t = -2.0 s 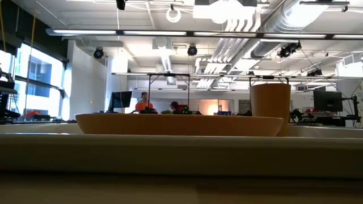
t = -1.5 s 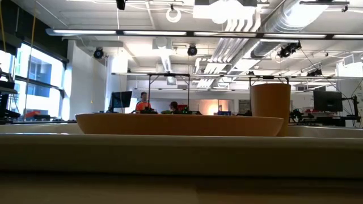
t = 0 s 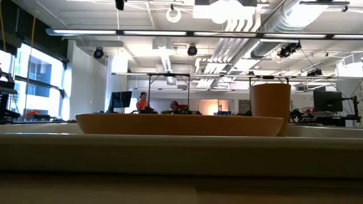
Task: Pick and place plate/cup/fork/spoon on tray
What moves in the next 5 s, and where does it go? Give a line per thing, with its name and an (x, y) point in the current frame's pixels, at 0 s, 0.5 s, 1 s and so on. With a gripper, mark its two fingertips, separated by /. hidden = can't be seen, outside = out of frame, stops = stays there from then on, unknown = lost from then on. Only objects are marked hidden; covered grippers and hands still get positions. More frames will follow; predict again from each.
metal fork with orange handle: hidden (324, 5) hidden (255, 2) (264, 3) (302, 12) (345, 42) (342, 82) (345, 107) (343, 122) (344, 128)
robot's right gripper: outside outside outside outside outside (279, 4)/(279, 4) (347, 40)/(347, 40) outside (355, 115)/(355, 115) (354, 134)/(354, 134) (354, 136)/(355, 136)

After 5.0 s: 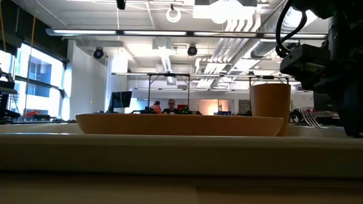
metal fork with orange handle: (344, 128) (339, 138) stops
robot's right gripper: (354, 136)/(355, 136) (352, 136)/(359, 138) (330, 92)/(343, 98) outside outside/(243, 3) outside stops

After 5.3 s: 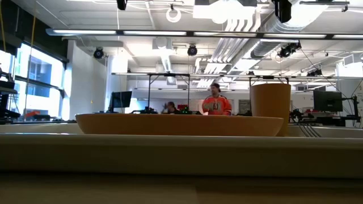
orange plate: (179, 126) (179, 126) (179, 126) (180, 126) (180, 126) (173, 126) (165, 125) (165, 125) (165, 125) (161, 125) (160, 125)
orange cup: (270, 112) (270, 112) (270, 112) (271, 112) (270, 112) (265, 112) (259, 112) stops
white tray: (181, 150) (181, 150) (181, 150) (182, 150) (182, 150) (177, 150) (172, 149) (172, 149) (172, 149) (169, 149) (168, 149)
metal fork with orange handle: (339, 138) (339, 138) (339, 138) (339, 138) (338, 138) (334, 137) (328, 137) (328, 137) (328, 137) (326, 137) (328, 124)
robot's right gripper: outside outside (280, 20)/(280, 21) outside outside (341, 138)/(341, 138) (358, 126)/(358, 126) (321, 123)/(337, 126) (318, 144)/(336, 146) (330, 145)/(332, 145) (328, 130)/(329, 130)

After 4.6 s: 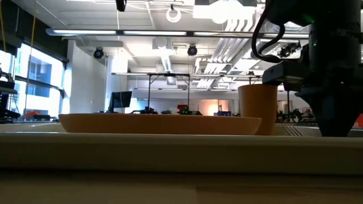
metal fork with orange handle: (326, 137) (329, 120) (319, 108) (312, 112) (309, 137) (308, 140) stops
robot's right gripper: (331, 145)/(332, 145) (327, 124)/(327, 124) (293, 99)/(294, 99) (281, 121)/(281, 121) (288, 141)/(288, 141) (286, 143)/(289, 143) (279, 138)/(296, 141) (321, 57)/(340, 62) (272, 11)/(279, 26) outside/(261, 12) (255, 4)/(256, 16)

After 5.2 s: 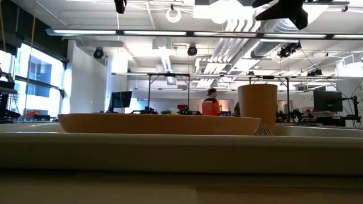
robot's left gripper: outside (174, 18)/(177, 4) (187, 82)/(189, 81) (173, 120)/(176, 121) (171, 124)/(171, 124) (175, 125)/(175, 125) (177, 125)/(177, 125) (174, 124)/(174, 124) (166, 106)/(166, 106) outside outside
robot's right gripper: (253, 7)/(255, 18) (252, 6)/(255, 18) (251, 7)/(255, 18) (245, 16)/(250, 27) (242, 20)/(248, 31) (242, 20)/(248, 31) (242, 20)/(248, 31) (242, 20)/(248, 31) (231, 21)/(237, 30) (221, 82)/(228, 88) (214, 121)/(224, 127)

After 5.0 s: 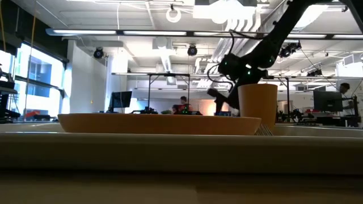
metal spoon: hidden hidden hidden hidden hidden hidden hidden (332, 27) (340, 115) (330, 132) hidden
robot's right gripper: (214, 121)/(224, 127) (209, 123)/(218, 130) (215, 126)/(216, 127) (211, 97)/(211, 97) (233, 9)/(233, 9) outside (281, 4)/(281, 4) (301, 45)/(301, 45) (314, 109)/(314, 109) (301, 125)/(301, 125) (305, 129)/(305, 130)

